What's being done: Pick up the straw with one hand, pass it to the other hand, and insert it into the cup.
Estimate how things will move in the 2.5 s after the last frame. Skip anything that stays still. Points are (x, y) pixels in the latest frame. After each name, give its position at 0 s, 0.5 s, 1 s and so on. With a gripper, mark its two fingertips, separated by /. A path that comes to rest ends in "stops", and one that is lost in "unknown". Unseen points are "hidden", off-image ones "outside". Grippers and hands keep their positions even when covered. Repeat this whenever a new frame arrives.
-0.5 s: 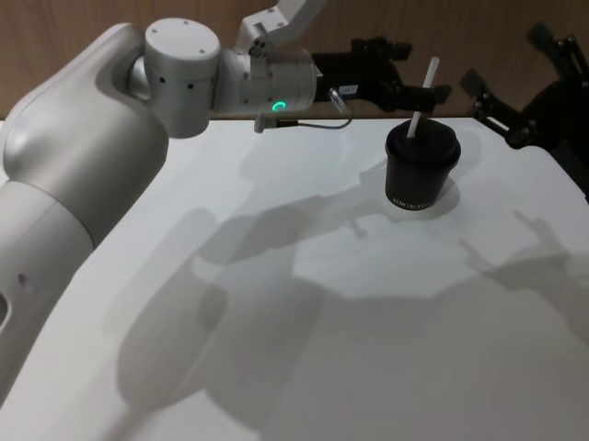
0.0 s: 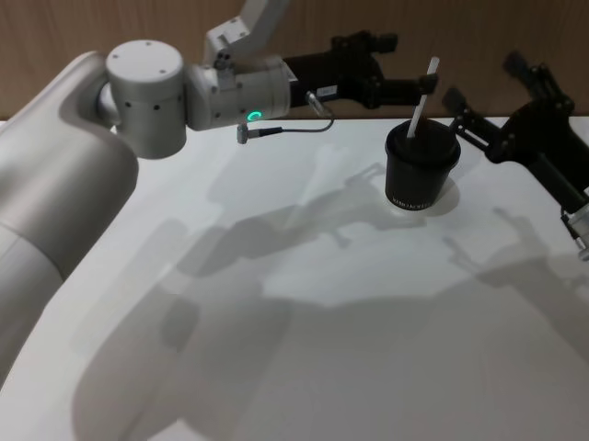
robot's left gripper: (395, 40)/(433, 80) (363, 41)/(401, 81) (342, 65)/(377, 108) (336, 76)/(370, 120) (335, 79)/(368, 123) (334, 80)/(367, 124)
robot's right gripper: (450, 90)/(511, 55) (429, 107)/(485, 76) (426, 109)/(482, 76) stops

